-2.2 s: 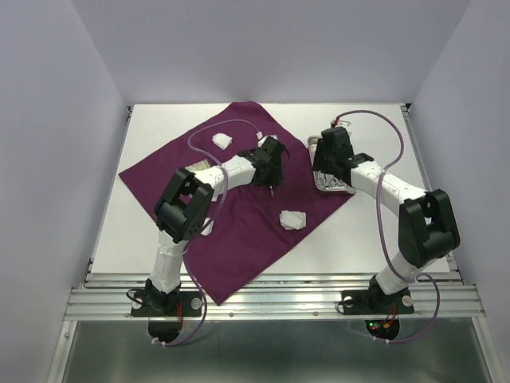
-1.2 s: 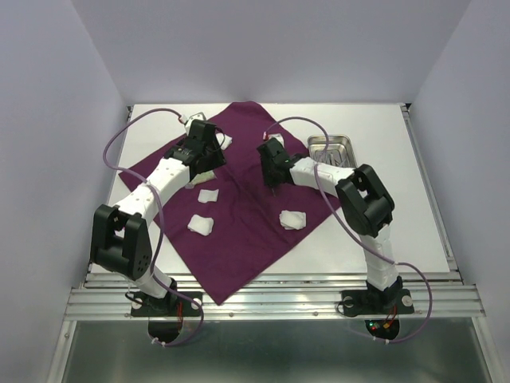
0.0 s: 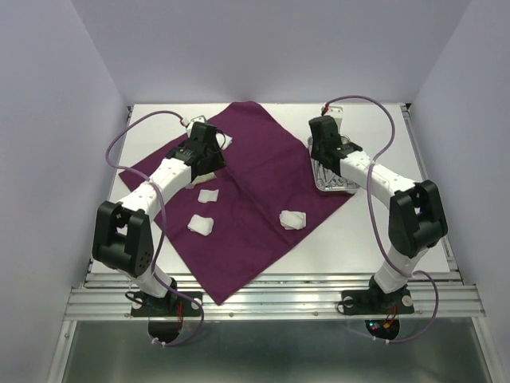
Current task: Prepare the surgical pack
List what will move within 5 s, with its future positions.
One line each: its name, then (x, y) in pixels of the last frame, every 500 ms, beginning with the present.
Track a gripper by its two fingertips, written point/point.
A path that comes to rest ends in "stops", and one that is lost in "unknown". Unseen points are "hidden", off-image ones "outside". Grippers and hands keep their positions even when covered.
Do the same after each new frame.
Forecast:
clear packet with beige contents: (199, 174) (199, 174) (199, 174) (199, 174) (199, 174) (199, 174) (199, 174) (203, 173) (208, 173) (213, 172) (219, 171)
left gripper: (226, 165)/(217, 170) (226, 166)/(217, 170) (226, 166)/(218, 171) (226, 167)/(218, 171) (226, 167)/(217, 172) (226, 168)/(217, 172) (226, 168)/(217, 173) (226, 166)/(218, 171) (226, 163)/(219, 167) (226, 159)/(220, 163) (226, 156)/(221, 160)
right gripper: (318, 160)/(322, 165) (325, 162)/(329, 167) (331, 164)/(335, 169) (329, 166)/(334, 171) (327, 164)/(334, 170) (327, 161)/(334, 166) (327, 157)/(335, 162) (320, 156)/(327, 163) (312, 156)/(316, 166) (303, 157)/(306, 169) (294, 157)/(295, 172)

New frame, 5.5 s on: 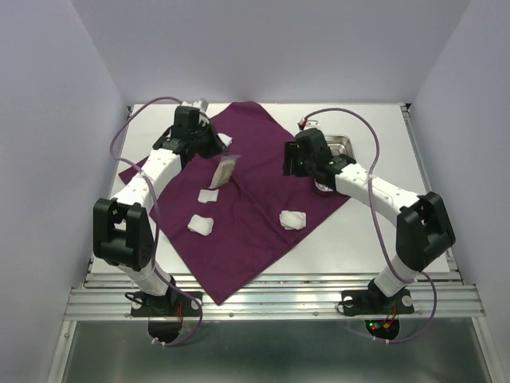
clear packet with beige contents: (224, 171) (240, 192) (240, 192) (240, 192) (243, 186) (274, 161) (323, 140) (323, 142) (323, 146) (325, 150) (326, 150)
left gripper: (226, 152)/(222, 156) (252, 149)/(245, 151) (206, 148)/(200, 151) (207, 151)/(201, 154) (207, 151)/(201, 154) (207, 151)/(201, 154) (208, 152)/(202, 155) stops
right gripper: (285, 157)/(284, 175) (284, 153)/(281, 170) (259, 172)/(254, 187) (249, 182)/(244, 193) (251, 181)/(249, 185) (280, 157)/(279, 161) (329, 137)/(331, 141) (329, 140)/(331, 143) (330, 144)/(332, 147) (332, 148)/(334, 152) (331, 148)/(338, 151)

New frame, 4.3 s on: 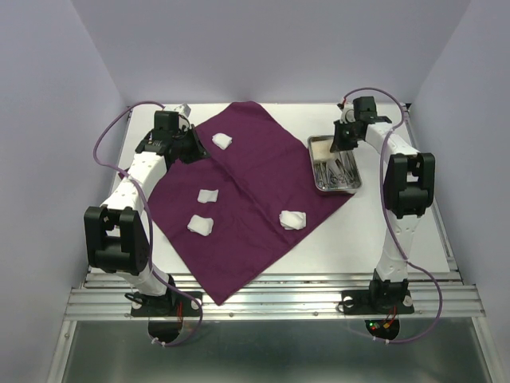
left gripper: (209, 156)/(202, 159) (209, 156)/(202, 159) (209, 156)/(203, 159) (209, 156)/(203, 160) (209, 157)/(203, 160) (210, 157)/(203, 160) (210, 157)/(203, 160) (202, 165)/(195, 169) (189, 179)/(182, 184) (199, 190)/(193, 197) (200, 194)/(196, 201)
right gripper: (331, 148)/(333, 152) (333, 148)/(334, 152) (326, 148)/(342, 150) (323, 148)/(338, 151) (320, 149)/(334, 152) (321, 139)/(334, 143) (322, 126)/(336, 131) (269, 169)/(270, 184) (234, 191)/(241, 207) (240, 190)/(246, 207) (241, 190)/(248, 207)

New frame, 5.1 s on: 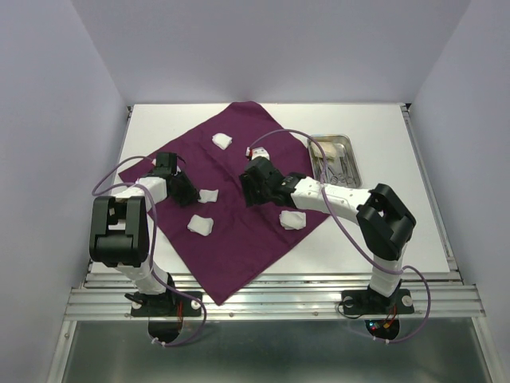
thin white gauze square: (208, 195) (207, 196) (205, 197) (204, 199) (203, 206) (203, 213) (202, 217) (202, 220) stops
left gripper: (200, 195)/(196, 201) (199, 195)/(197, 200) (197, 195)/(195, 199) (197, 196)/(195, 199) (198, 202)/(196, 205) (199, 208)/(196, 211) (198, 212)/(195, 215) (196, 215)/(193, 219) (194, 217)/(191, 222) (192, 216)/(188, 221) (189, 210)/(185, 216)

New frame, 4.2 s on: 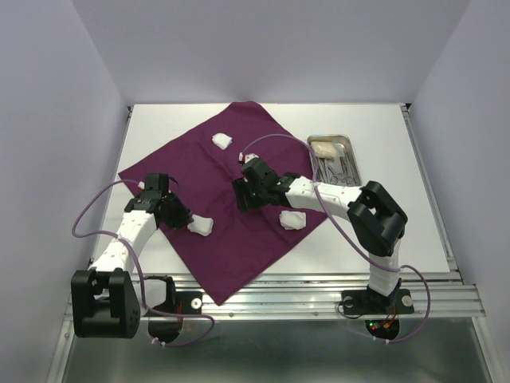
thin white gauze square: (201, 223) (201, 223) (201, 223) (201, 223) (201, 223) (201, 223) (200, 224) (200, 224) (199, 225) (203, 217) (219, 184)
folded white gauze pad: (201, 225) (201, 225) (201, 225) (201, 225) (201, 225) (201, 225) (200, 225) (199, 226) (199, 227) (203, 218) (218, 185)
left gripper: (194, 219)/(190, 223) (191, 213)/(187, 218) (188, 208)/(184, 213) (185, 203)/(180, 208) (182, 197)/(177, 203) (179, 192)/(175, 199) stops
right gripper: (235, 195)/(241, 212) (233, 193)/(239, 210) (231, 191)/(237, 208) (229, 189)/(235, 206) (227, 188)/(233, 204) (225, 187)/(230, 204) (210, 202)/(214, 217) (199, 215)/(202, 228) (203, 220)/(204, 228) (208, 216)/(209, 219) (224, 184)/(225, 187)

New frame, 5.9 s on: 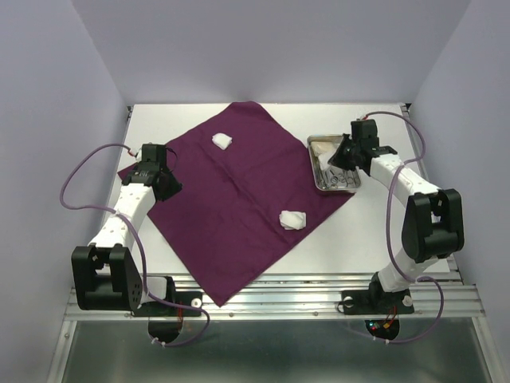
thin white gauze square: (328, 160) (330, 160) (335, 159) (338, 152) (340, 146) stops
folded white gauze pad: (328, 161) (330, 161) (335, 159) (338, 153) (340, 146) (341, 148) stops
left gripper: (182, 187)/(178, 192) (182, 186)/(178, 192) (182, 186)/(178, 192) (182, 186)/(178, 192) (182, 186)/(178, 192) (182, 186)/(178, 192) (183, 186)/(178, 192) (185, 184)/(180, 189) (190, 175)/(185, 181) (195, 167)/(190, 173) (201, 158)/(195, 163)
right gripper: (328, 161)/(331, 164) (331, 162)/(334, 165) (335, 160)/(338, 163) (338, 154)/(341, 157) (340, 147)/(342, 150) (340, 147)/(345, 153) (340, 144)/(350, 154) (348, 140)/(357, 148) (348, 136)/(358, 145) (348, 132)/(359, 141) (348, 129)/(360, 139)

